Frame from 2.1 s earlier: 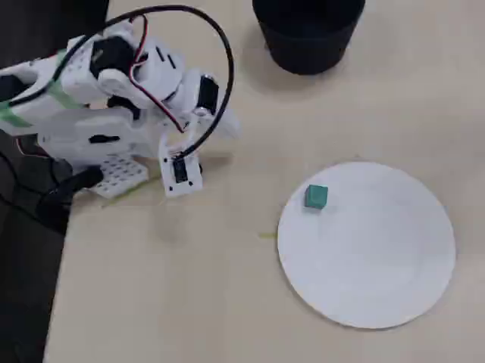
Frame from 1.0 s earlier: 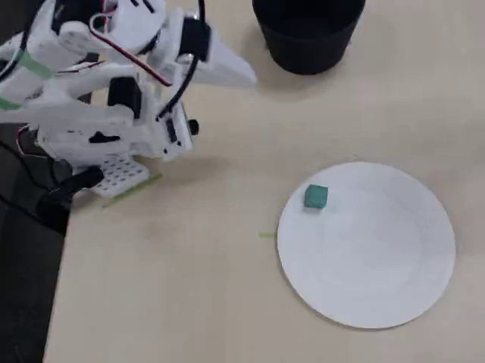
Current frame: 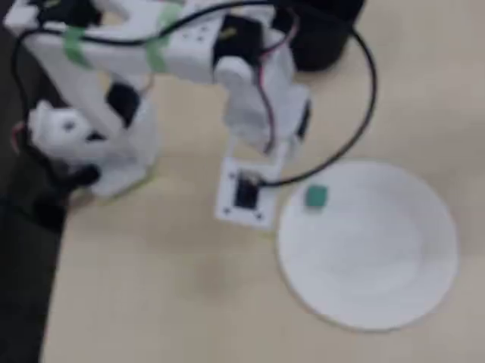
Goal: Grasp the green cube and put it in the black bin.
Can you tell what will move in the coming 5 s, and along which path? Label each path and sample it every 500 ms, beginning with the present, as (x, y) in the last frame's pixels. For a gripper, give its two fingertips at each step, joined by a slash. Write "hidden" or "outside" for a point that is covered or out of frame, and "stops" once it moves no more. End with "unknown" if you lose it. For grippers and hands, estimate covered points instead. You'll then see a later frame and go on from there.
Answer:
white robot gripper: (281, 161)/(295, 159) (289, 174)/(315, 173) (296, 188)/(335, 188) (300, 196)/(343, 197) (300, 198)/(330, 199) outside outside outside outside outside outside

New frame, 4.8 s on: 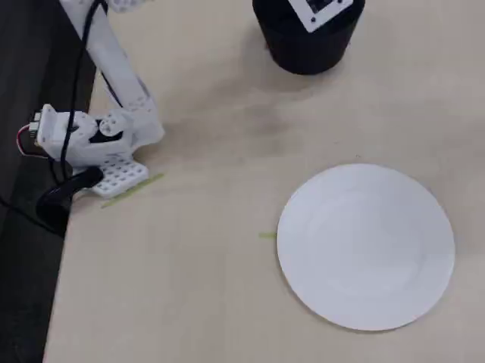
white robot gripper: outside outside (285, 54)/(293, 50) (249, 98)/(252, 94) (255, 120)/(258, 116) (251, 127)/(255, 123) (251, 129)/(255, 124) stops

